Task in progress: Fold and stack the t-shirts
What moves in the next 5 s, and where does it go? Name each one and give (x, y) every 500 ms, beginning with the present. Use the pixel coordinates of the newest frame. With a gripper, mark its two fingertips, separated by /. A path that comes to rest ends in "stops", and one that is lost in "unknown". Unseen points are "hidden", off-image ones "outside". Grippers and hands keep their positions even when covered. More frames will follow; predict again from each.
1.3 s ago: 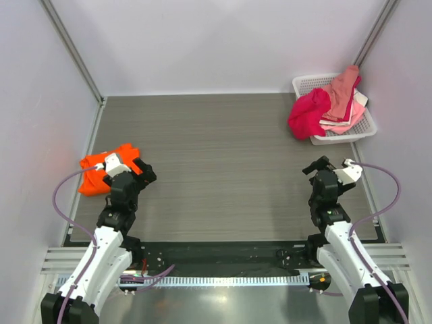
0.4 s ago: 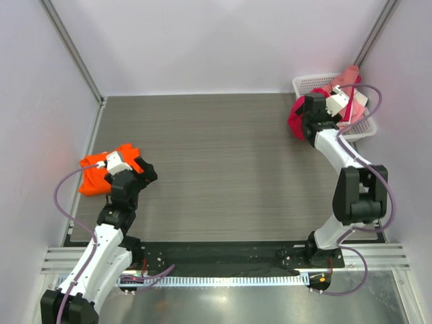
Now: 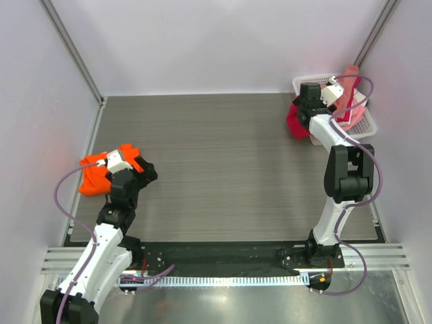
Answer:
crimson red t-shirt: (307, 114) (284, 108) (260, 102) (234, 98) (226, 132) (223, 148) (223, 148) (223, 148) (223, 147) stops
robot's left gripper: (132, 174)/(151, 164) (133, 174)/(152, 164) (133, 174)/(152, 164) (133, 174)/(152, 164) (133, 173)/(152, 164) (132, 172)/(151, 161) (148, 174)/(163, 162) (184, 163)/(196, 153) (197, 155)/(199, 153) (198, 148)/(198, 148) (216, 120)/(216, 120)
robot's right gripper: (304, 102)/(317, 116) (307, 95)/(314, 102) (306, 91)/(307, 91) (256, 71)/(256, 71) (241, 123)/(259, 127) (226, 134)/(240, 135) (227, 155)/(240, 156) (232, 147)/(244, 149) (234, 147)/(245, 149) (234, 147)/(246, 149) (244, 145)/(256, 148)

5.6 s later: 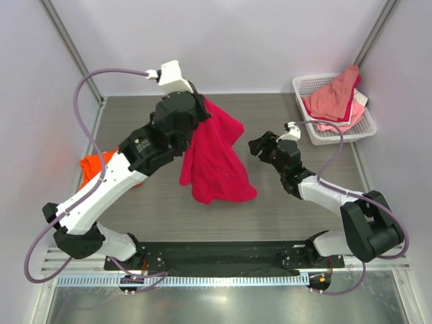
crimson red t-shirt: (215, 155) (194, 169) (194, 169) (193, 168) (193, 166) (204, 166) (221, 166) (226, 166) (226, 166) (226, 166) (229, 164)
robot's left gripper: (202, 96)/(202, 95) (171, 130)/(171, 130) (155, 139)/(175, 128) (137, 159)/(154, 144) (142, 165)/(159, 151) (154, 177)/(168, 166) (167, 178)/(174, 175) (178, 183)/(187, 181) (187, 174)/(197, 173) (191, 176)/(199, 176) (184, 175)/(184, 175)
robot's right gripper: (250, 142)/(262, 147) (241, 147)/(252, 150) (202, 178)/(213, 175) (175, 198)/(187, 192) (190, 195)/(190, 195) (232, 164)/(233, 164) (268, 152)/(269, 152) (262, 156)/(262, 156) (262, 155)/(262, 155) (262, 155)/(262, 155) (266, 153)/(267, 153)

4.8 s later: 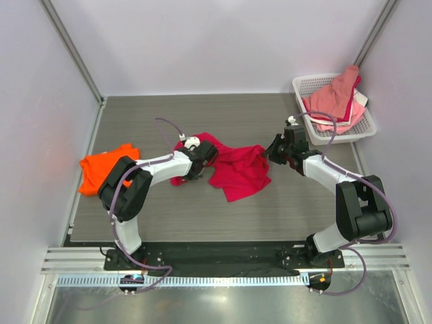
crimson red t-shirt: (225, 166) (235, 160) (239, 153) (218, 147) (223, 174) (224, 187) (220, 183) stops
robot's left gripper: (188, 176)/(188, 176) (158, 154)/(159, 154) (137, 133)/(137, 133) (95, 123)/(96, 123) (101, 130)/(101, 130) (139, 136)/(139, 136) (144, 145)/(144, 145) (141, 145)/(141, 145) stops
robot's right gripper: (264, 155)/(264, 155) (282, 139)/(282, 139) (297, 118)/(297, 119) (336, 111)/(336, 111) (319, 134)/(320, 134) (276, 127)/(286, 134) (270, 168)/(277, 173) (255, 183)/(262, 187) (257, 183)/(264, 187) (256, 186)/(262, 189) (258, 171)/(258, 171)

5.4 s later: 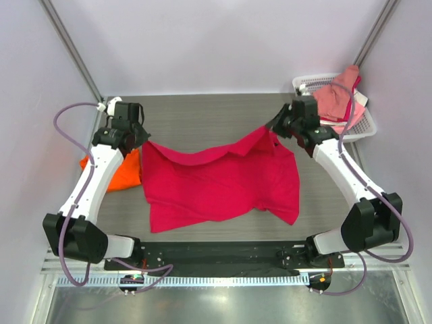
crimson red t-shirt: (221, 181) (228, 183) (234, 190) (235, 175) (221, 98) (227, 113) (231, 153) (233, 159) (233, 155) stops
robot's left gripper: (142, 138)/(142, 138) (132, 111)/(132, 111) (96, 122)/(97, 122) (150, 106)/(150, 106) (127, 60)/(127, 60) (152, 150)/(152, 150) (153, 182)/(153, 182) (154, 173)/(154, 173) (155, 169)/(155, 169) (153, 161)/(153, 161) (158, 161)/(159, 161)
robot's right gripper: (268, 125)/(268, 125) (326, 77)/(326, 77) outside (293, 78)/(293, 78) (323, 17)/(323, 17) (296, 136)/(296, 136) (292, 177)/(292, 177) (291, 168)/(291, 168) (290, 148)/(290, 148) (289, 141)/(289, 141) (293, 140)/(293, 140)

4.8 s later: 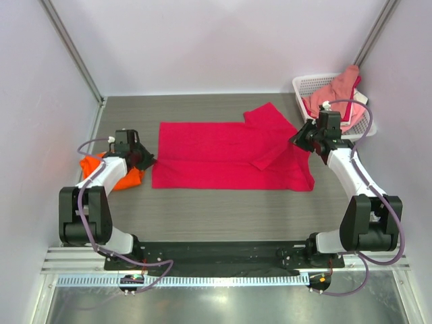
crimson red t-shirt: (234, 153) (234, 152) (234, 151) (234, 151) (234, 151) (235, 152) (235, 152) (235, 154) (234, 159) (233, 164) (233, 167)
robot's left gripper: (156, 161)/(156, 161) (158, 158)/(158, 158) (154, 160)/(161, 153) (150, 173)/(159, 165) (153, 188)/(159, 179) (155, 189)/(160, 183) (155, 187)/(159, 179) (160, 180)/(160, 180) (150, 143)/(150, 143) (154, 187)/(155, 187) (152, 194)/(154, 192)
robot's right gripper: (291, 140)/(291, 140) (294, 138)/(294, 138) (287, 132)/(298, 140) (299, 167)/(306, 175) (297, 188)/(302, 197) (304, 187)/(304, 187) (307, 187)/(307, 187) (307, 186)/(307, 186) (319, 142)/(319, 142) (309, 187)/(309, 187) (307, 186)/(312, 197)

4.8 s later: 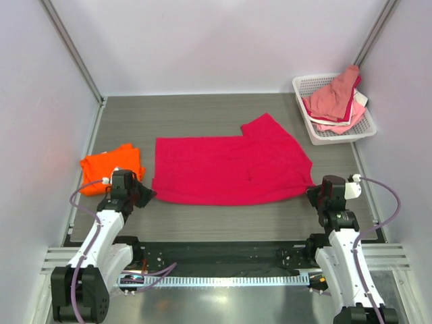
robot's left gripper: (154, 193)/(154, 193) (140, 194)/(153, 179) (141, 158)/(156, 141) (149, 146)/(162, 131) (149, 144)/(161, 131) (154, 140)/(163, 131) (159, 140)/(162, 137) (159, 139)/(159, 138) (159, 134)/(159, 134) (156, 135)/(156, 135) (155, 142)/(155, 142)
robot's right gripper: (309, 189)/(309, 189) (309, 170)/(319, 183) (284, 126)/(296, 133) (264, 113)/(275, 117) (267, 115)/(271, 116) (269, 116)/(269, 116) (270, 117)/(270, 117) (274, 119)/(274, 119) (281, 114)/(281, 114) (289, 121)/(289, 121) (296, 130)/(296, 130)

